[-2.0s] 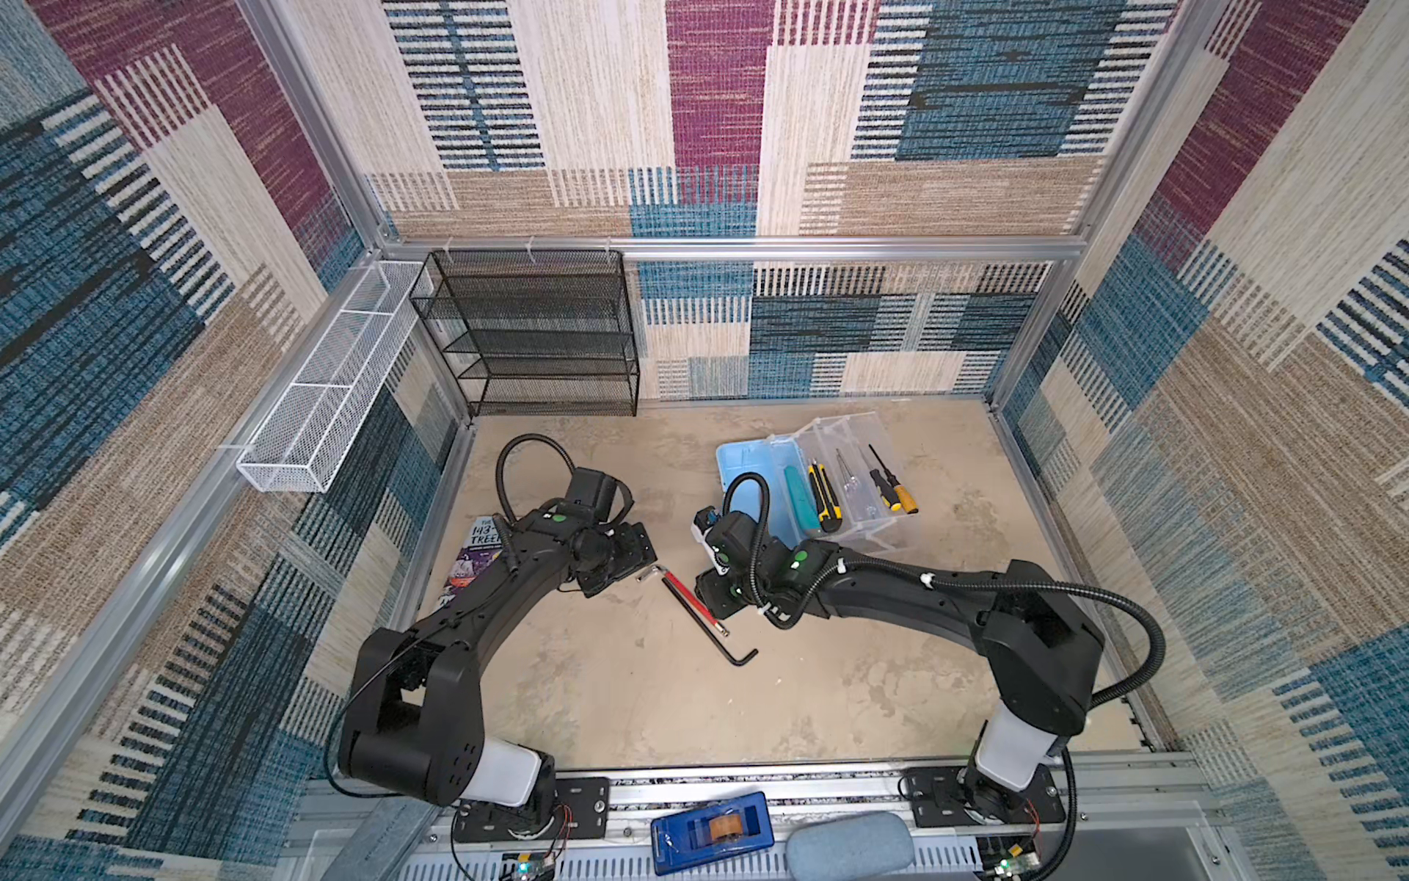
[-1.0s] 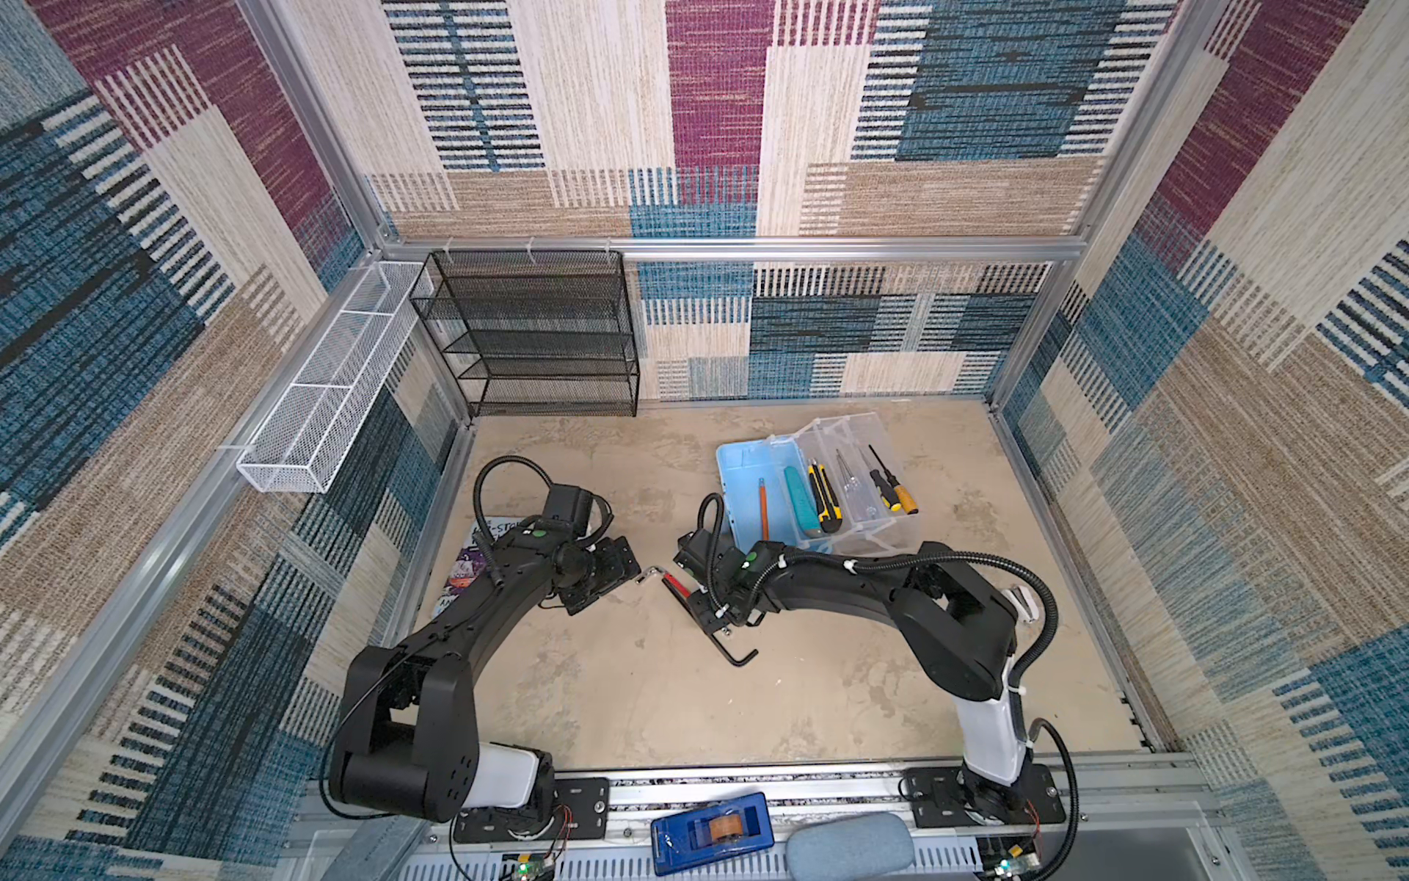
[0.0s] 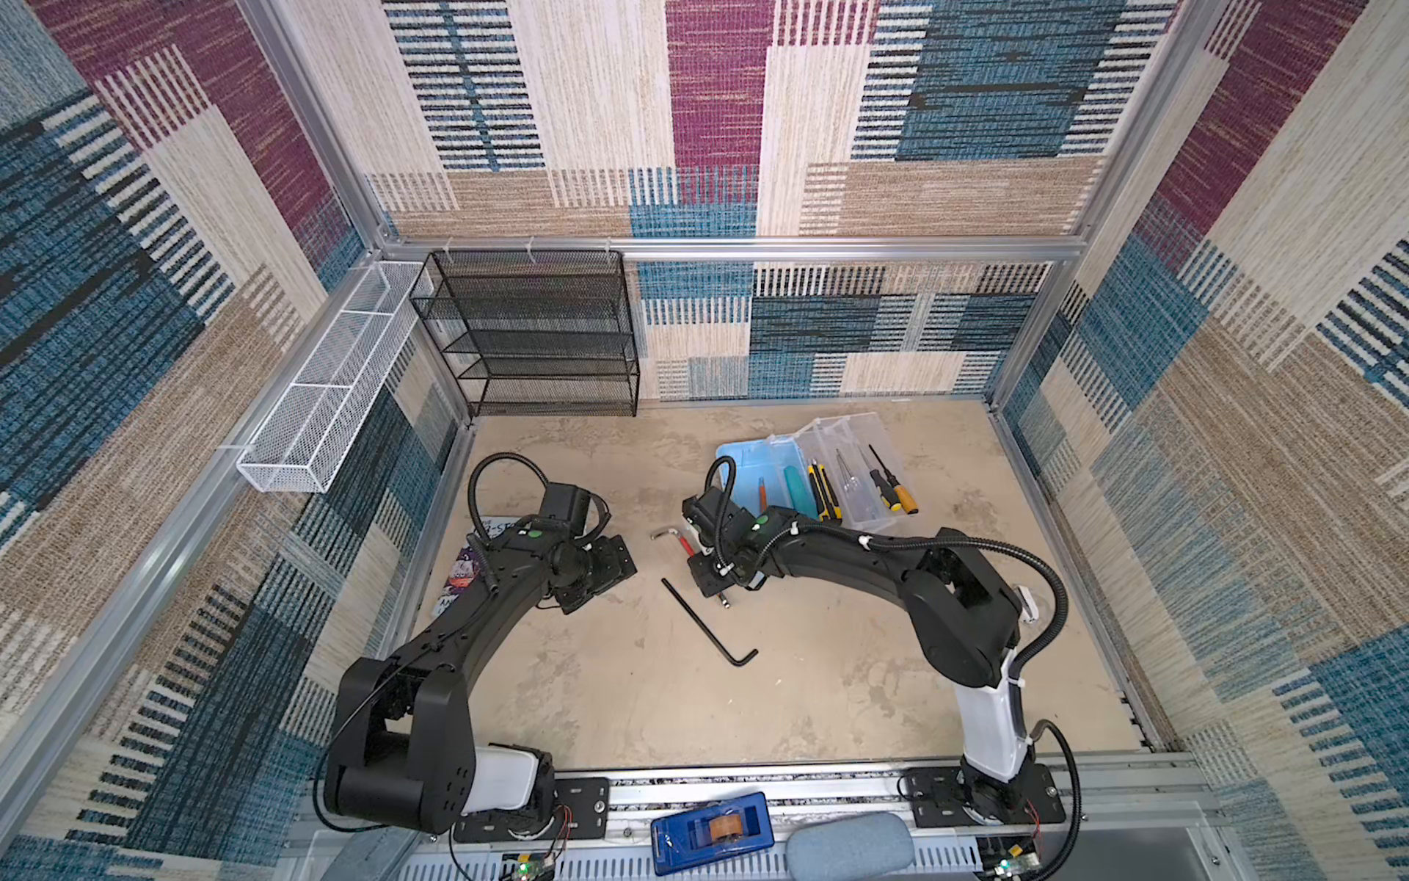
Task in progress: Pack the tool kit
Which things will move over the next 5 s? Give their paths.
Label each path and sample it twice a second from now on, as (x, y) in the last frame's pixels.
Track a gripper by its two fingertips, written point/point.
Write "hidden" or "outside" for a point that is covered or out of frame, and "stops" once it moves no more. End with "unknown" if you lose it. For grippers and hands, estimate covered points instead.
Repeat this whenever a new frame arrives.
red-handled hex key: (698, 559) (720, 500) (751, 502) (755, 515) stops
robot's left gripper: (592, 593)/(633, 568) (598, 590)/(638, 567) (610, 586)/(651, 567) (615, 587)/(655, 569) (619, 583)/(658, 566) (620, 583)/(658, 567) (624, 597)/(662, 582) (655, 629)/(693, 612) (669, 643)/(701, 629) (678, 637)/(710, 624) (689, 631)/(706, 625)
robot's right gripper: (702, 577)/(707, 574) (729, 524)/(734, 523) (757, 520)/(762, 519) (761, 527)/(766, 527) (761, 530)/(767, 530) (752, 517)/(769, 517) (740, 494)/(775, 489) (767, 498)/(809, 486) (796, 500)/(844, 491) (809, 505)/(860, 497) (827, 507)/(883, 504)

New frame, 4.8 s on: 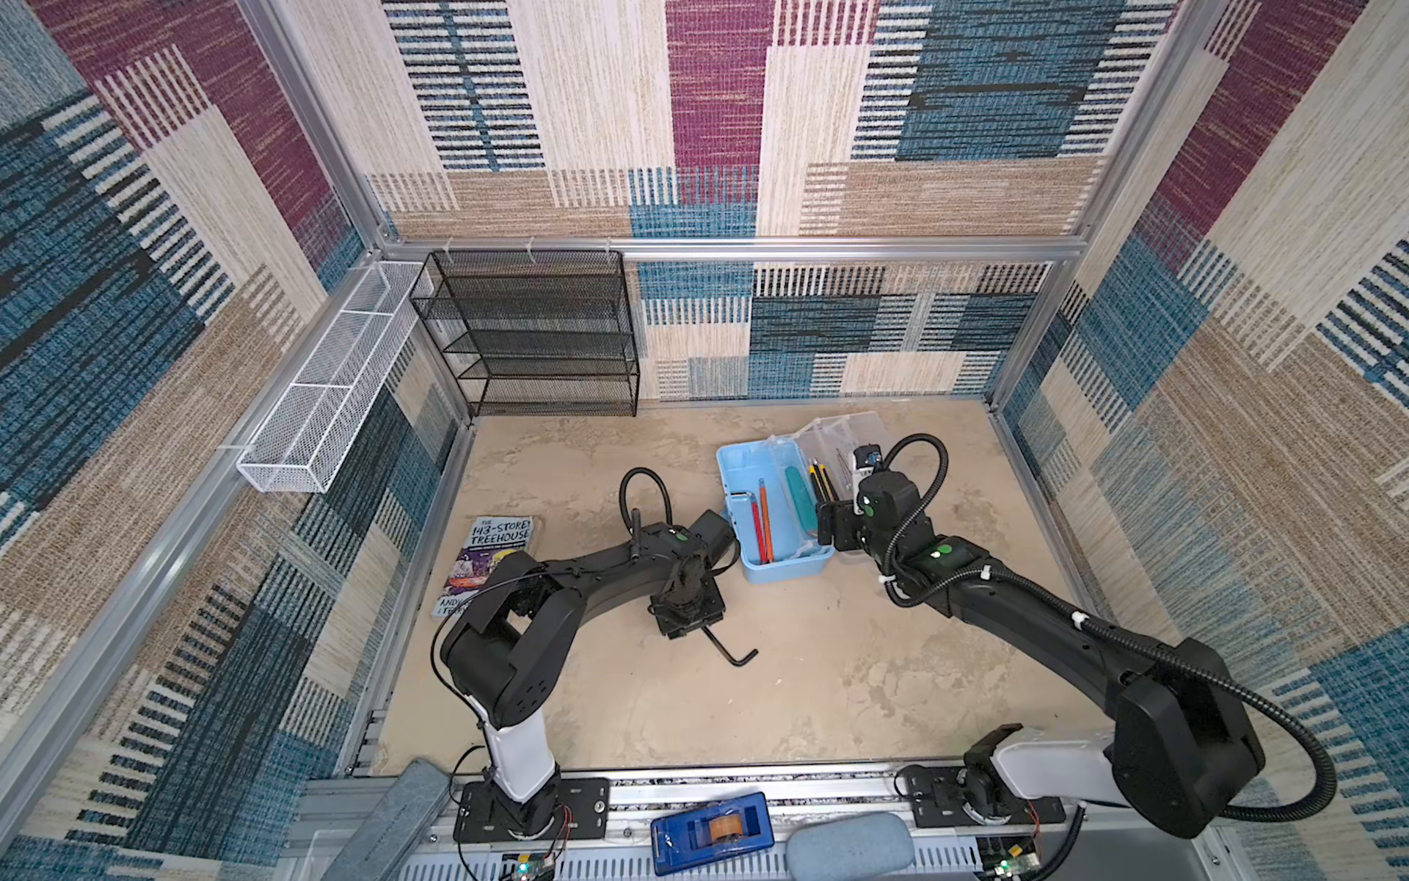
black hex key: (709, 628) (704, 630) (699, 601) (689, 597) (683, 599) (684, 599) (687, 589) (700, 561) (731, 533) (762, 506) (767, 519)
robot's left gripper: (686, 633)/(709, 624) (690, 630)/(701, 626) (689, 597)/(694, 595) (673, 590)/(686, 588) (675, 615)/(688, 613) (682, 616)/(683, 616) (685, 610)/(688, 609) (694, 565)/(698, 564) (733, 497)/(736, 496) (760, 513)/(763, 513) (760, 535)/(763, 534)
robot's right gripper: (819, 507)/(871, 501) (839, 509)/(895, 507) (854, 508)/(912, 510) (858, 513)/(916, 517) (857, 513)/(914, 517) (855, 513)/(913, 516) (854, 509)/(912, 511) (862, 498)/(919, 502) (879, 477)/(935, 485) (890, 474)/(943, 484) (898, 473)/(949, 485)

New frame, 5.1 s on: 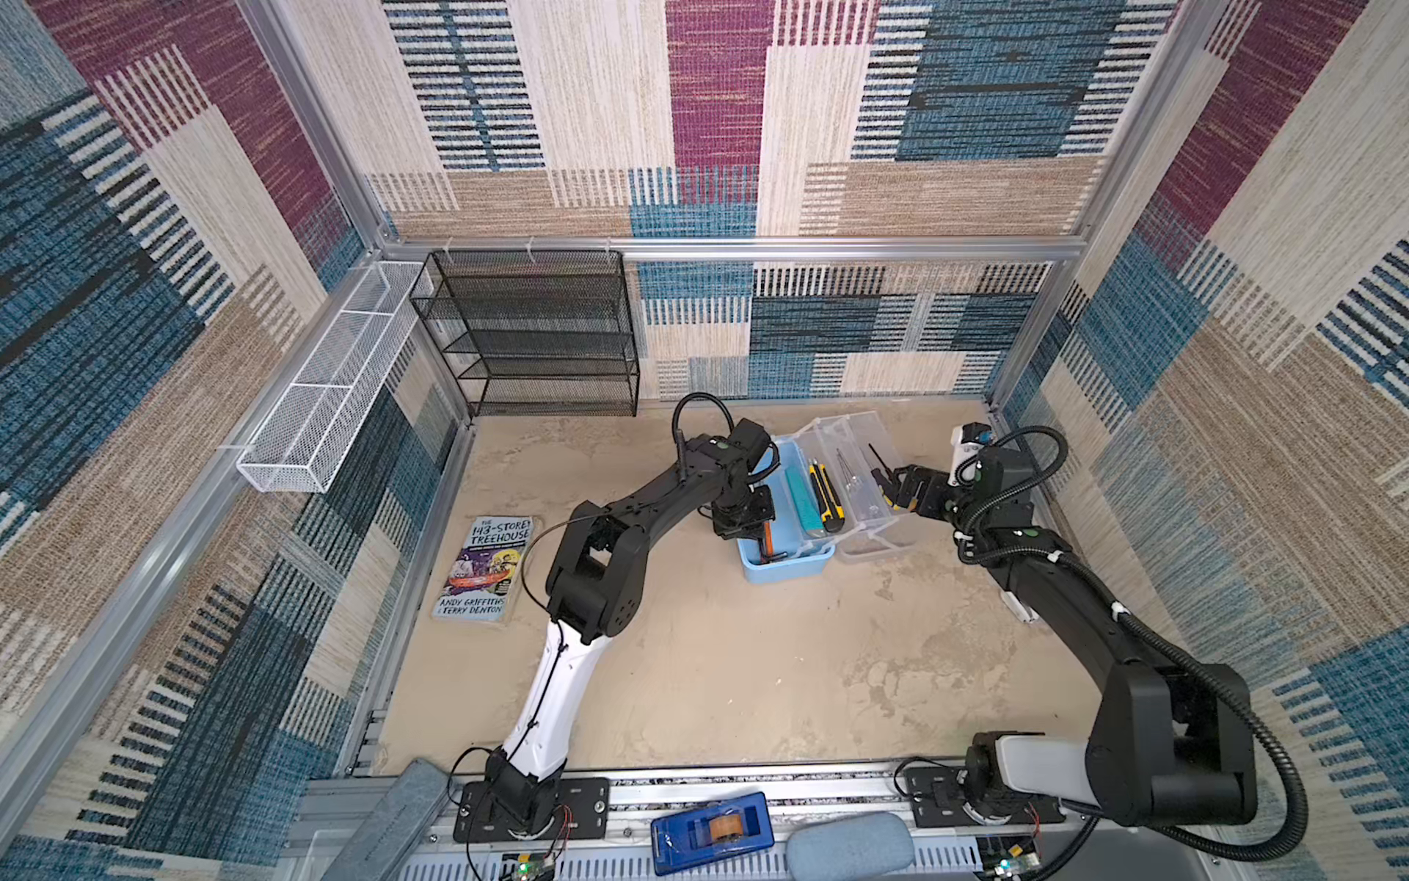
robot's left gripper: (760, 536)/(763, 535) (752, 528)/(769, 523) (724, 523)/(748, 517) (723, 539)/(746, 534) (735, 542)/(756, 537) (738, 543)/(758, 538) (744, 543)/(763, 538) (743, 545)/(763, 539) (736, 544)/(757, 537) (725, 544)/(750, 536) (726, 494)/(754, 484)
robot's right gripper: (897, 472)/(947, 484) (895, 469)/(936, 483) (885, 465)/(916, 480) (883, 463)/(908, 479) (880, 461)/(904, 476) (869, 456)/(895, 471) (852, 450)/(879, 464) (835, 452)/(865, 465) (826, 455)/(858, 468) stops

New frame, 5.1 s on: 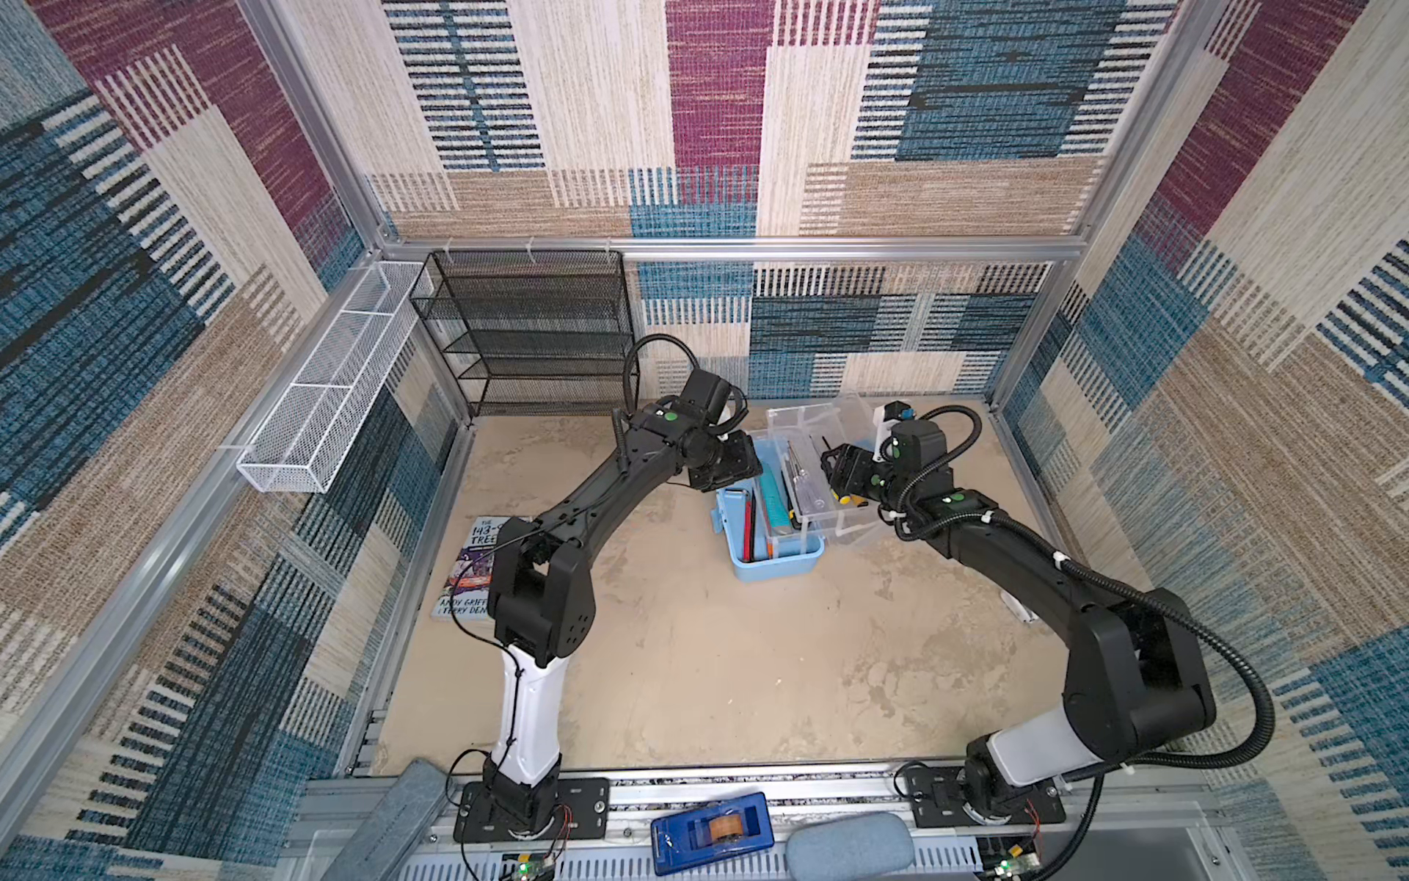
blue toolbox with clear lid: (799, 485) (797, 485) (791, 486) (785, 486) (773, 491) (769, 498) (768, 500) (782, 499) stops
robot's left gripper: (734, 480)/(762, 470) (762, 472)/(790, 463) (765, 479)/(788, 471) (752, 485)/(775, 477) (727, 498)/(751, 490) (703, 519)/(727, 512) (695, 528)/(718, 521) (724, 518)/(747, 512) (718, 534)/(745, 532) (709, 549)/(744, 551) (716, 542)/(752, 548)
robot's right gripper: (822, 456)/(855, 467) (819, 455)/(853, 465) (820, 452)/(855, 462) (831, 426)/(873, 435) (828, 440)/(871, 448) (821, 451)/(864, 459) (810, 452)/(855, 459) (792, 458)/(837, 457) (785, 466)/(829, 459) stops

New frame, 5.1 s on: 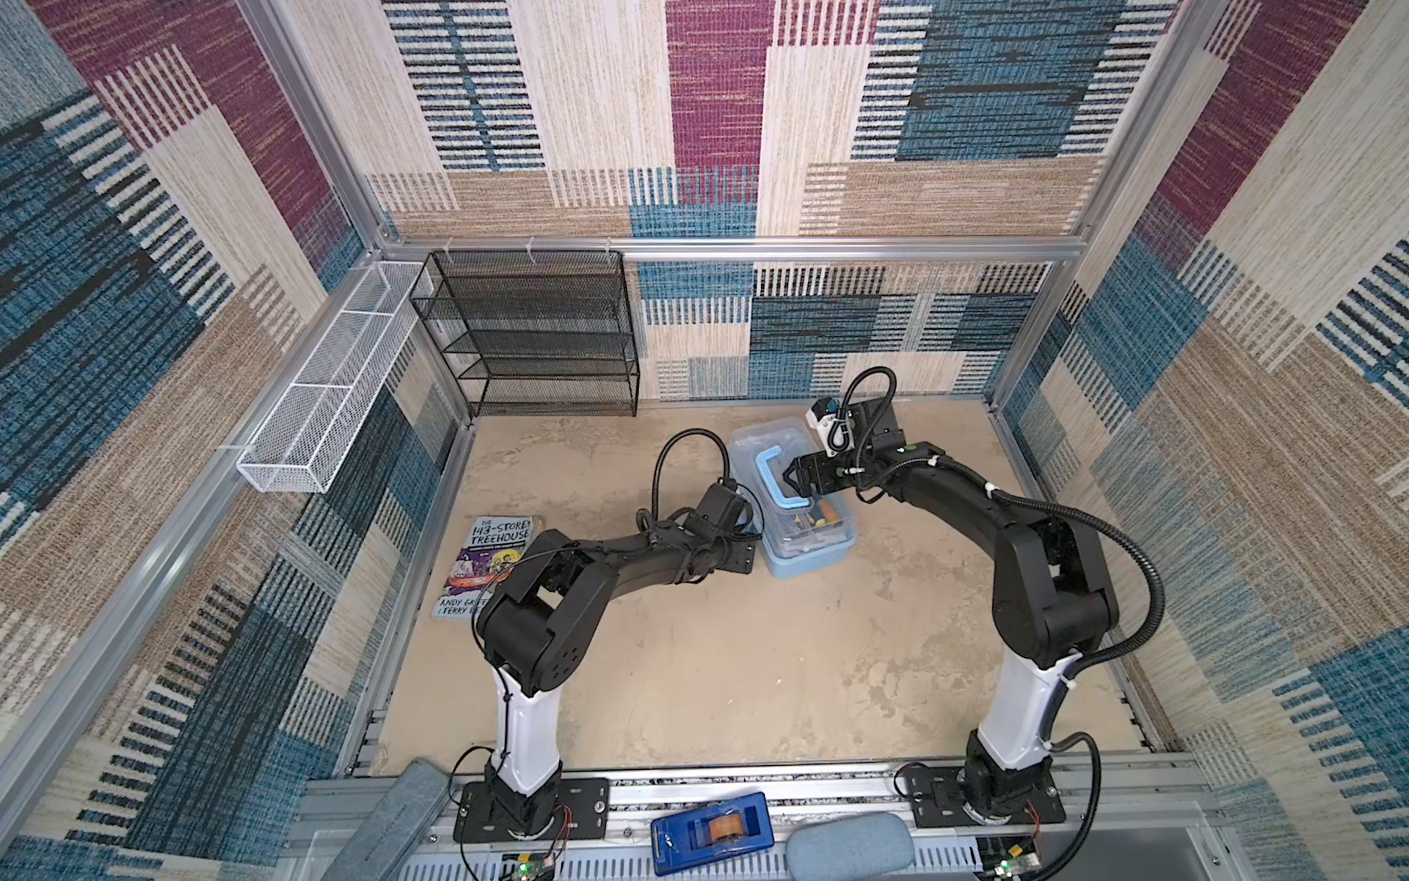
blue toolbox with clear lid: (793, 498) (794, 498) (796, 498) (796, 498) (795, 505) (791, 521) (790, 532) (793, 541) (795, 544) (793, 542) (783, 533)
robot's left gripper: (714, 543)/(750, 550) (715, 546)/(752, 556) (717, 540)/(755, 553) (720, 533)/(758, 545) (721, 545)/(759, 559) (717, 559)/(756, 573) (718, 568)/(757, 582) (714, 564)/(752, 576) (702, 567)/(740, 579) (699, 557)/(737, 569) (695, 548)/(735, 558)
robot's right gripper: (789, 478)/(828, 467) (794, 481)/(833, 472) (795, 483)/(833, 474) (795, 487)/(831, 475) (791, 495)/(827, 482) (793, 513)/(828, 499) (786, 521)/(823, 508) (793, 533)/(831, 520) (793, 533)/(830, 520) (790, 531)/(827, 518) (780, 523)/(816, 508)

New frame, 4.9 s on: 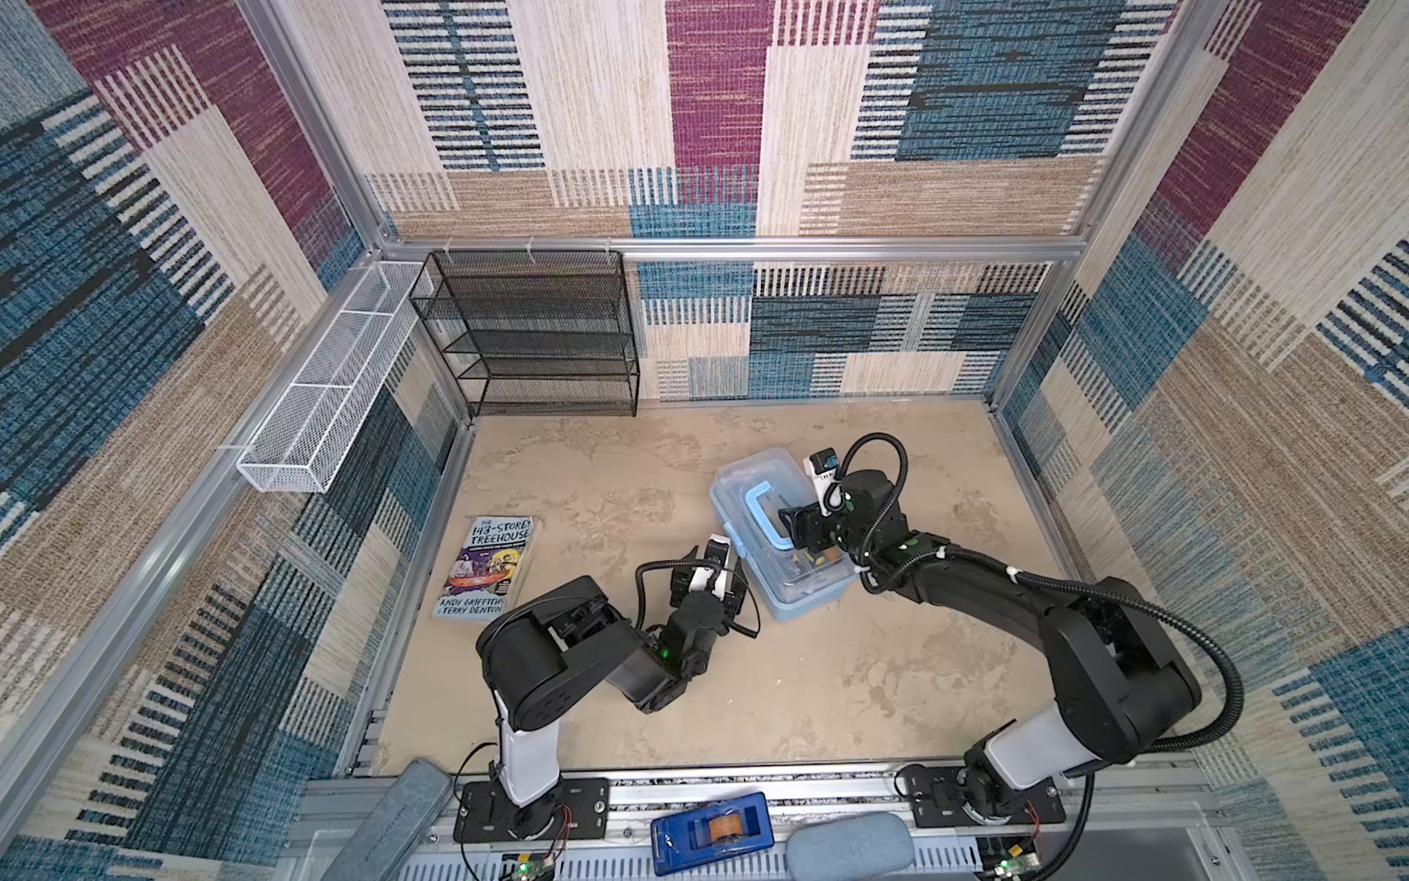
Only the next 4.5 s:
robot's right gripper: (781, 523)/(817, 510) (779, 523)/(815, 507) (773, 516)/(811, 497) (781, 519)/(819, 503) (786, 520)/(822, 508) (780, 518)/(822, 502) (778, 513)/(826, 496) (766, 503)/(792, 493) (730, 531)/(744, 523) (720, 539)/(733, 532)

